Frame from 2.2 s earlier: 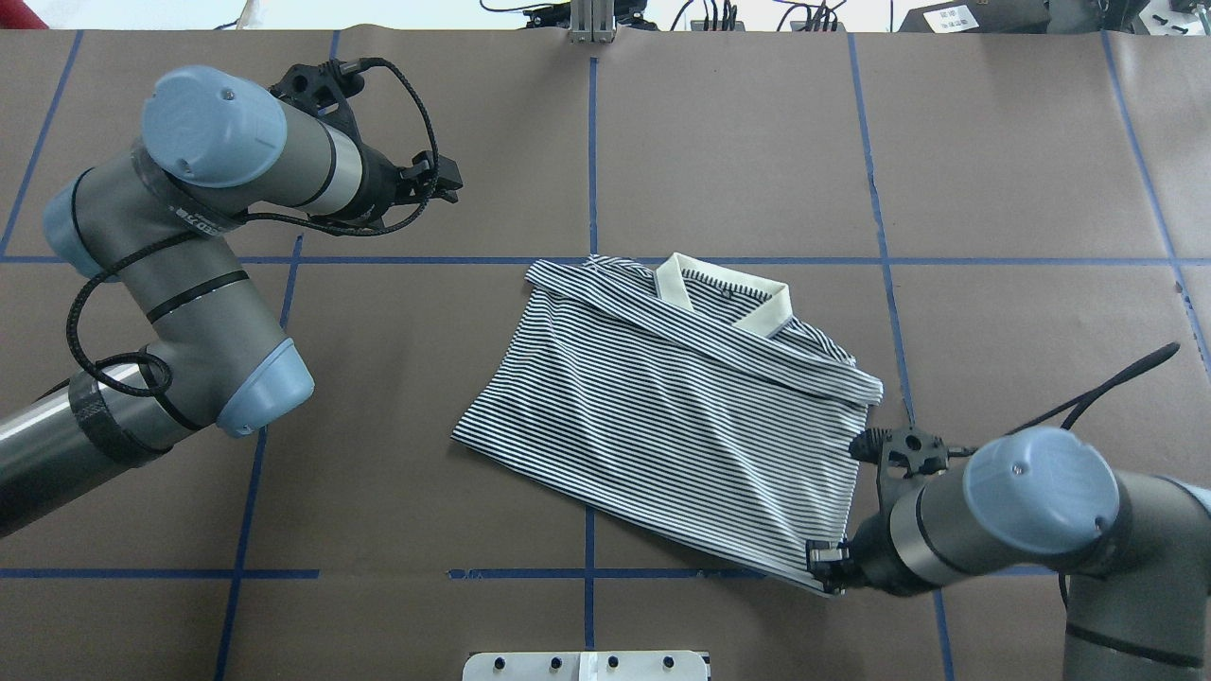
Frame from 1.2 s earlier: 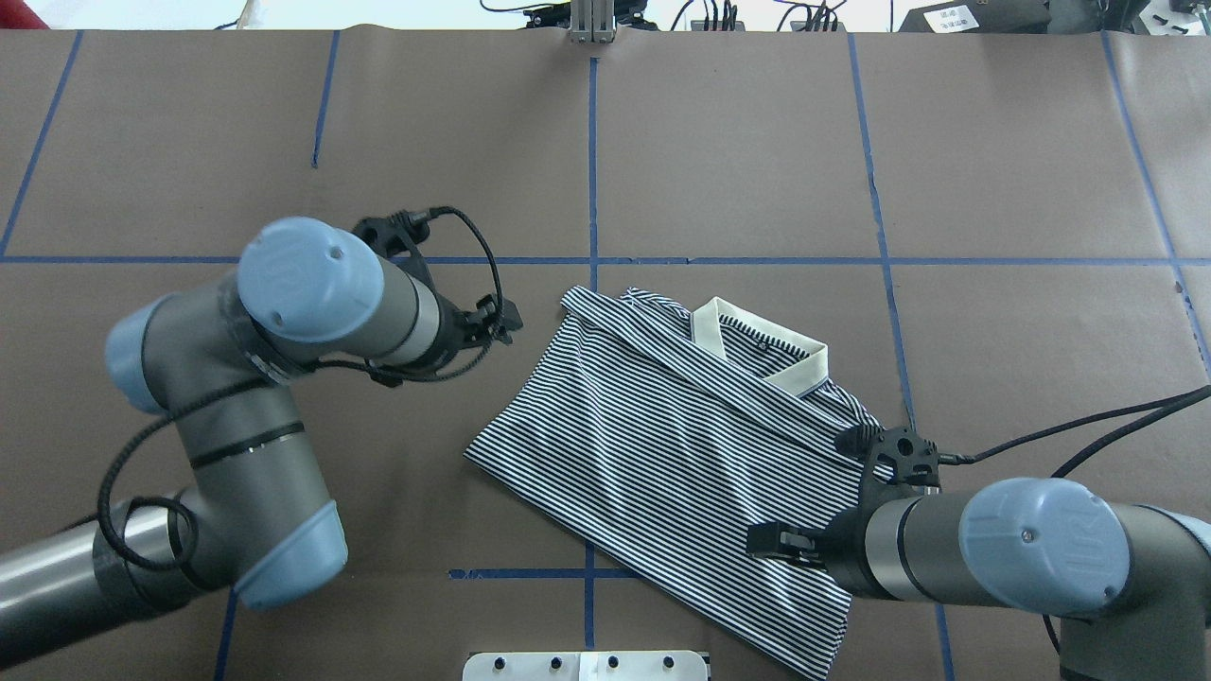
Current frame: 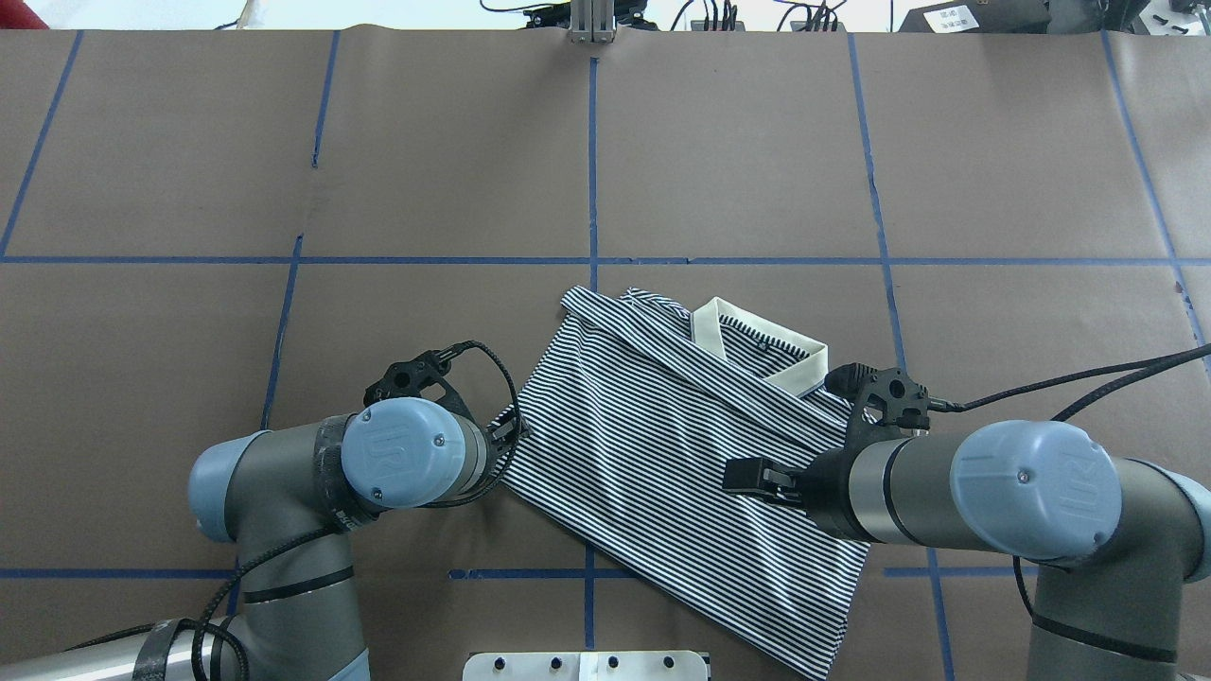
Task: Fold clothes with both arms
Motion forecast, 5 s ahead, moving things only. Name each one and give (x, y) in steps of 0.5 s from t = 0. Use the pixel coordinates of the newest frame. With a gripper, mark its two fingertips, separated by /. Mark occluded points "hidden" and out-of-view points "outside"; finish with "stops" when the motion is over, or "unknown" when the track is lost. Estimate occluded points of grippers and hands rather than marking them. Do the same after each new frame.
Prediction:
striped shirt with cream collar: (691, 467) (691, 467) (691, 467) (668, 450) (631, 409) (593, 368) (583, 348) stops
robot's left gripper: (456, 475)/(511, 440) (462, 470)/(505, 441) (483, 452)/(484, 451) (463, 402)/(464, 401) (441, 299)/(442, 299) (483, 194)/(483, 193) (487, 160)/(495, 157) (436, 142)/(491, 124) (390, 170)/(459, 157) (369, 193)/(441, 180) (366, 195)/(439, 183)
robot's right gripper: (730, 484)/(804, 505) (733, 484)/(807, 505) (735, 484)/(809, 505) (735, 481)/(809, 502) (736, 479)/(810, 501) (735, 478)/(809, 499) (739, 468)/(812, 490) (740, 431)/(811, 451) (664, 414)/(740, 420) (619, 452)/(693, 451) (627, 469)/(700, 465)

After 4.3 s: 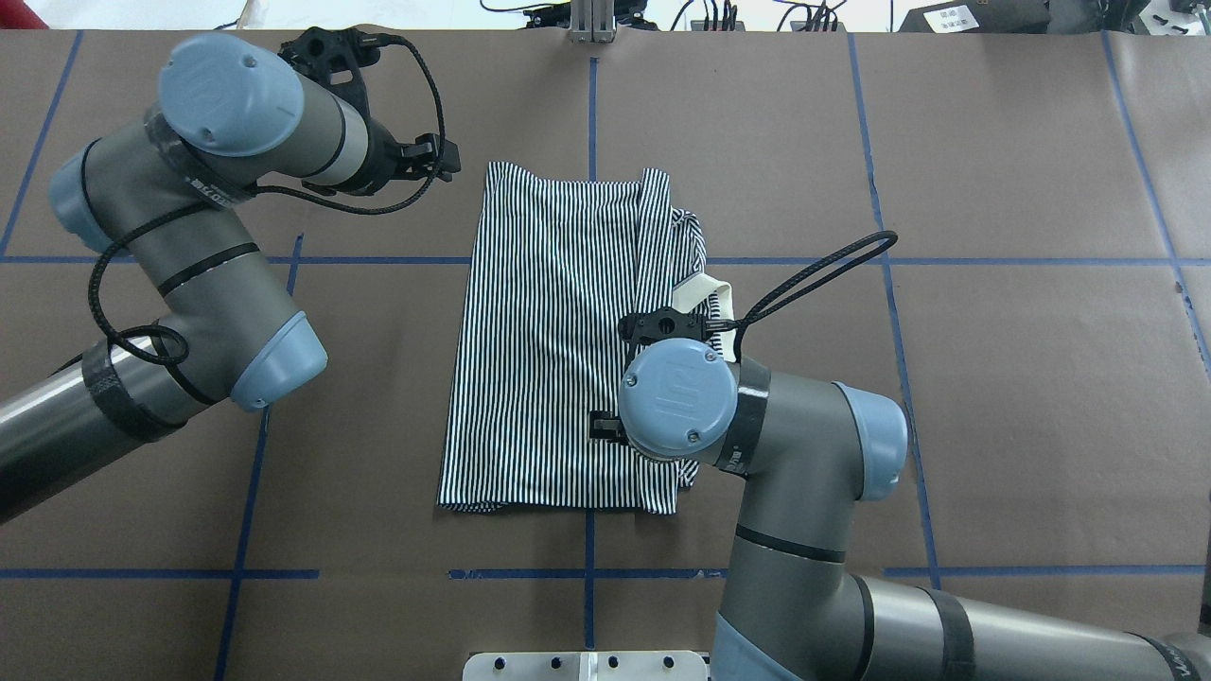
robot's left gripper: (375, 186)/(446, 174) (366, 195)/(439, 183) (366, 196)/(438, 183) (366, 196)/(439, 184) (368, 198)/(440, 185) (372, 202)/(444, 189) (372, 203)/(445, 190) stops
robot's right gripper: (621, 435)/(696, 436) (623, 464)/(696, 462) (629, 470)/(700, 465) (642, 474)/(713, 465) (665, 464)/(735, 452) (742, 462)/(814, 448) (744, 414)/(819, 395) (653, 338)/(721, 318) (647, 342)/(712, 321) (662, 348)/(727, 327) (758, 322)/(824, 296)

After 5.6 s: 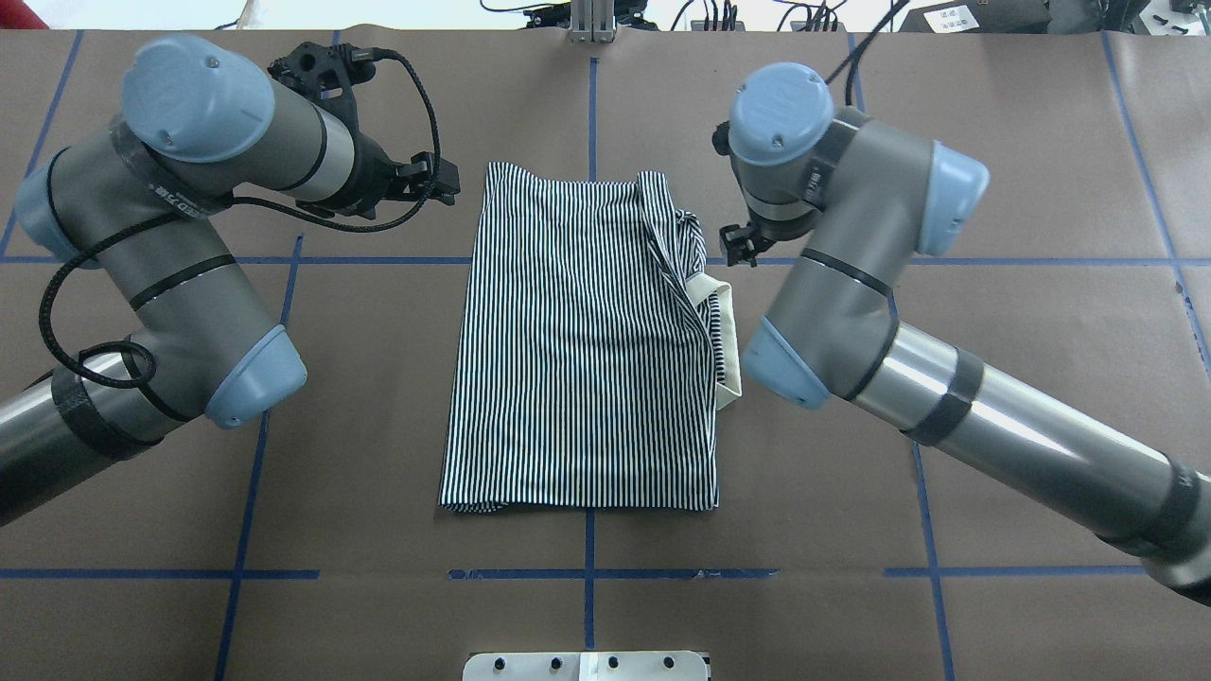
robot's left gripper: (377, 209)/(449, 197) (367, 199)/(439, 186) (352, 194)/(424, 182) (348, 195)/(420, 183) (349, 198)/(421, 186) (351, 197)/(423, 185) (351, 198)/(424, 186) (375, 285)/(443, 254) (436, 441)/(500, 402) (438, 500)/(500, 461) (431, 502)/(491, 464)
robot's right gripper: (759, 263)/(825, 235) (661, 205)/(724, 181) (622, 239)/(683, 215) (635, 252)/(694, 226) (652, 249)/(710, 223) (719, 212)/(777, 183) (756, 164)/(817, 137) (730, 206)/(798, 194) (724, 283)/(795, 280) (717, 309)/(790, 305) (716, 312)/(788, 308)

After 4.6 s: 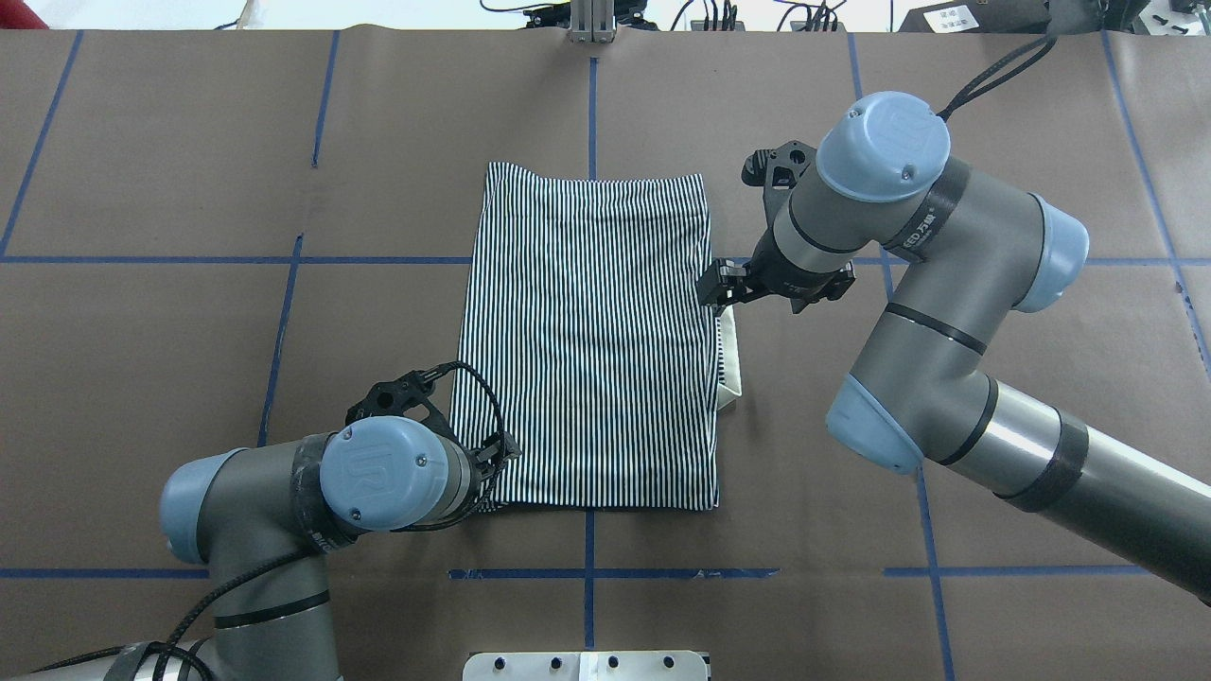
robot's left gripper: (436, 501)/(498, 462) (431, 502)/(490, 465) (432, 500)/(485, 468) (441, 494)/(470, 476) (445, 492)/(465, 479) (447, 492)/(465, 481) (448, 501)/(467, 490) (460, 497)/(461, 496) (462, 491)/(464, 490) (464, 482)/(466, 481) (464, 480)/(466, 479)
robot's right gripper: (717, 309)/(789, 306) (715, 312)/(788, 308) (715, 313)/(788, 310) (716, 313)/(788, 310) (716, 313)/(788, 309) (717, 313)/(789, 309) (718, 314)/(790, 310) (718, 313)/(790, 310) (693, 335)/(766, 347) (643, 403)/(712, 438) (641, 458)/(703, 504)

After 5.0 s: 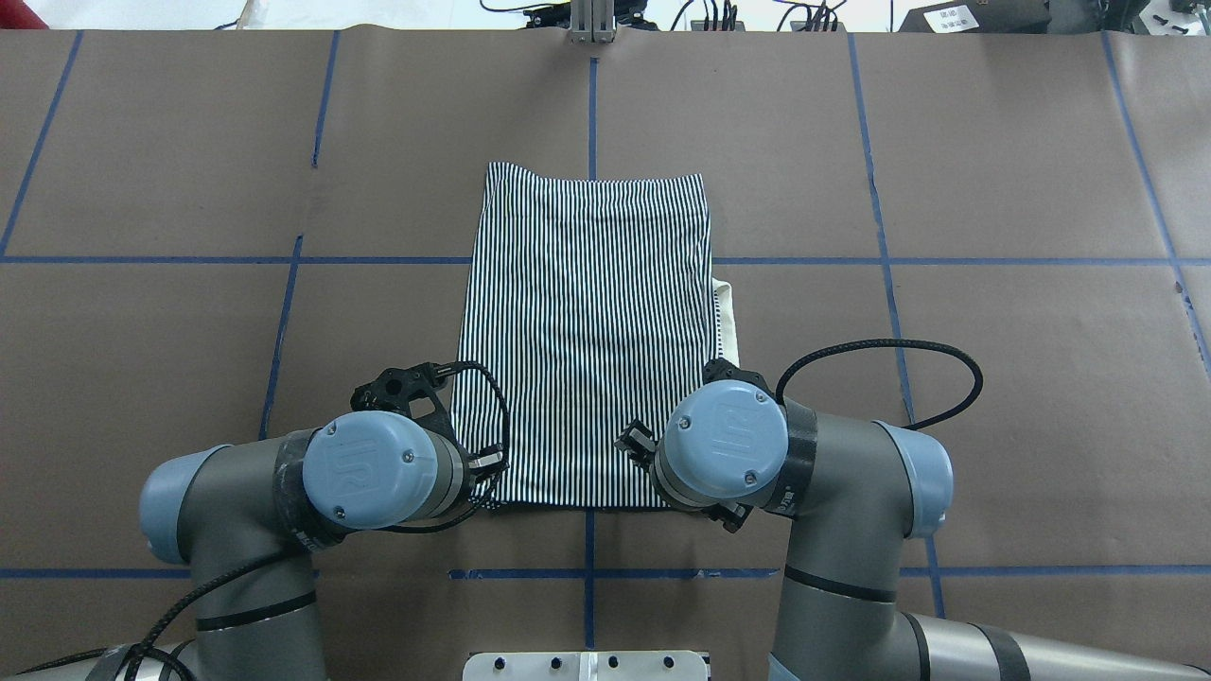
robot's right gripper: (641, 459)/(704, 505) (648, 463)/(709, 508) (647, 456)/(706, 499) (649, 452)/(709, 494) (652, 451)/(711, 494) (664, 452)/(703, 480) (680, 458)/(686, 462) (678, 456)/(679, 457) (676, 451)/(677, 452) (681, 466)/(682, 467) (674, 436)/(708, 456)

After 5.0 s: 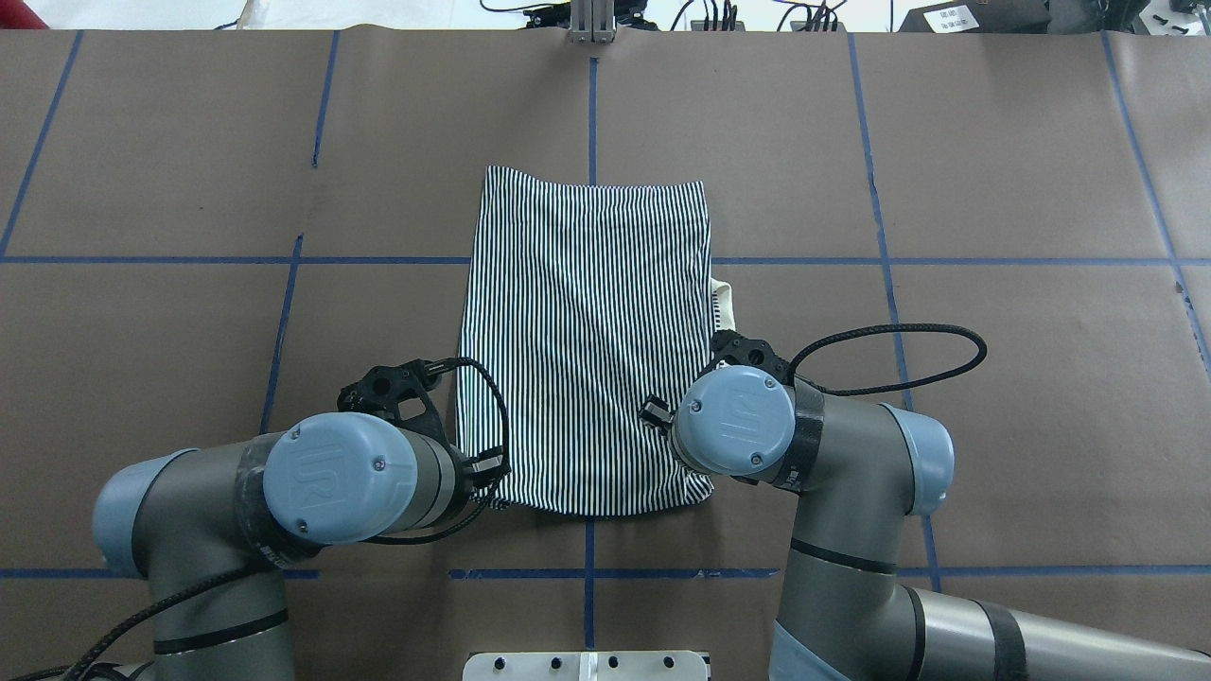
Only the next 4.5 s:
striped shirt with cream collar: (588, 348) (588, 348) (589, 348) (590, 350) (590, 351) (585, 364) (577, 384) (576, 369) (575, 355) (575, 343)
robot's left gripper: (467, 484)/(469, 484) (467, 484)/(468, 484) (465, 484)/(467, 483) (464, 484)/(466, 483) (465, 485)/(467, 485) (467, 501)/(469, 500) (466, 576)/(468, 576) (465, 545)/(467, 544) (448, 419)/(450, 418) (456, 365)/(458, 364)
robot's right gripper: (674, 435)/(709, 456) (667, 429)/(731, 463) (668, 439)/(729, 471) (686, 451)/(704, 460) (690, 448)/(692, 449) (682, 448)/(684, 450) (686, 495)/(689, 496) (685, 488)/(687, 489) (687, 382)/(689, 384) (664, 329)/(667, 330)

